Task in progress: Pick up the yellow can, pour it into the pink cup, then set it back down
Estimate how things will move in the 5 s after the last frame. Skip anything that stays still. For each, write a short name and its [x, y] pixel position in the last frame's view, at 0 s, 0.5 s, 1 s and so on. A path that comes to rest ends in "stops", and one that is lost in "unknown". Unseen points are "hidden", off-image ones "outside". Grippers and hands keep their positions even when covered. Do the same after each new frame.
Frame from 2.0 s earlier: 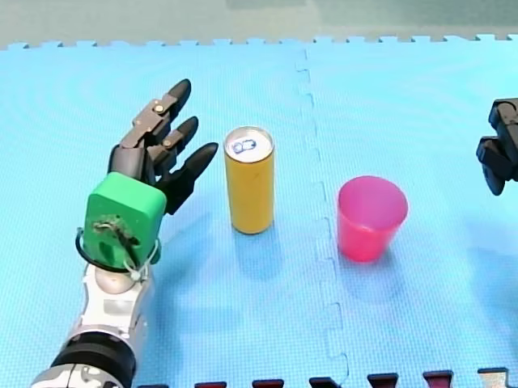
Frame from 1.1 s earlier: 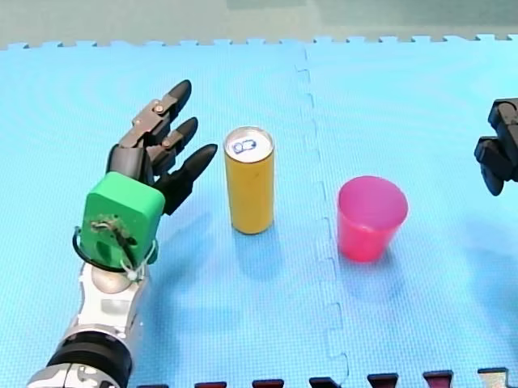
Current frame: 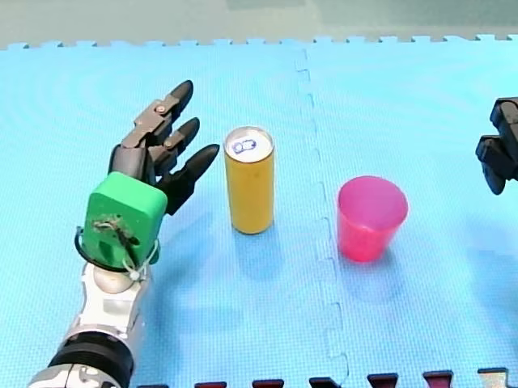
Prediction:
robot's left hand: [208, 131] [207, 131] [208, 132] [206, 132] [205, 133] [211, 136] [212, 139] [213, 143] [225, 167] stops

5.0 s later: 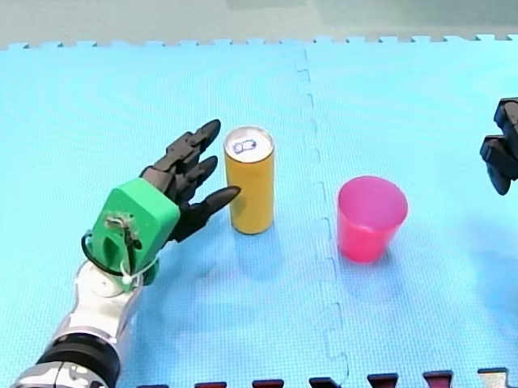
robot's left hand: [227, 170] [231, 162] [244, 169] [254, 177] [256, 177] [243, 167] [230, 172] [228, 175] [231, 165] [234, 164] [249, 173]
robot's right hand: [494, 161] [496, 162] [498, 162] [502, 163] [502, 164] [510, 163] [512, 161] [511, 161] [513, 161] stops

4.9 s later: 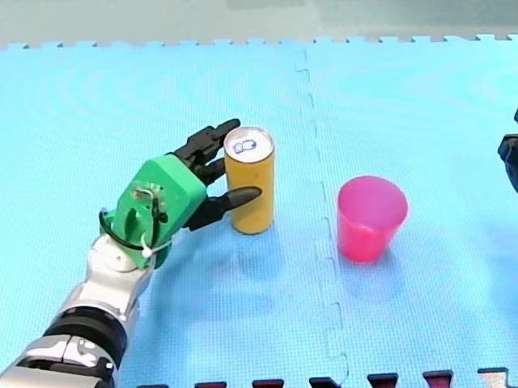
robot's left hand: [247, 173] [256, 177] [255, 179] [243, 172] [232, 175] [226, 179] [229, 175] [232, 171] [248, 175] [256, 177] [258, 177]
robot's right hand: [515, 161] [516, 161] outside outside outside outside outside outside stops

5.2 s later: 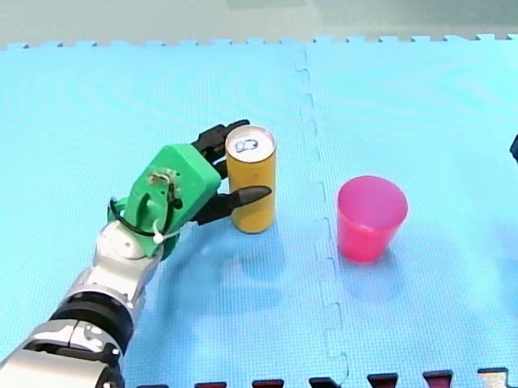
yellow can: [252, 178] [252, 178] [252, 178] [252, 178] [252, 178] [252, 178] [253, 179] [253, 179] [249, 179] [244, 178] [237, 176]
robot's left hand: [253, 172] [238, 167] [236, 172] [247, 170] [251, 169] [254, 169] [258, 172] [259, 185] [257, 187] [251, 185] [243, 182]

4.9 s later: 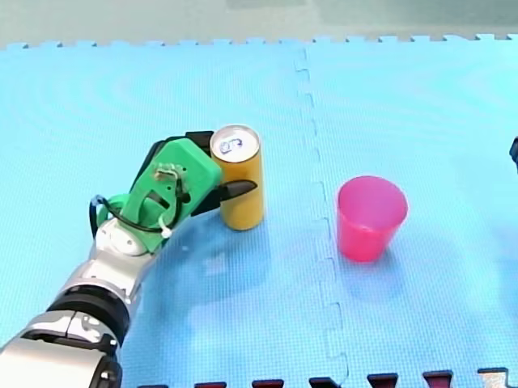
yellow can: [238, 176] [234, 174] [234, 167] [240, 154] [247, 146] [255, 141] [267, 133] [278, 126] [285, 125] [301, 130] [312, 134]
robot's left hand: [244, 183] [240, 178] [240, 170] [246, 157] [250, 149] [258, 144] [268, 140] [279, 130] [288, 129] [304, 134] [315, 136]
robot's right hand: outside outside [514, 166] [508, 164] [502, 165] [494, 166] [488, 167] [481, 169] stops

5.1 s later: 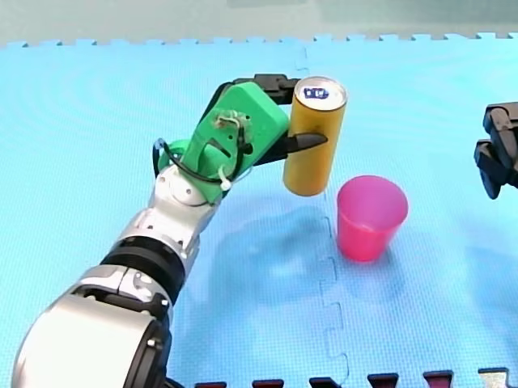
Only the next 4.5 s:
yellow can: [314, 135] [315, 141] [307, 147] [302, 146] [306, 137] [324, 119] [340, 135] [375, 173] [396, 175] [413, 172]
pink cup: [371, 217] [371, 217] [371, 217] [371, 217] [371, 217] [371, 217] [372, 219] [378, 225] [376, 222] [374, 220]
robot's left hand: [317, 137] [317, 142] [308, 154] [301, 153] [307, 143] [324, 124] [327, 141] [319, 140] [313, 144] [306, 143]

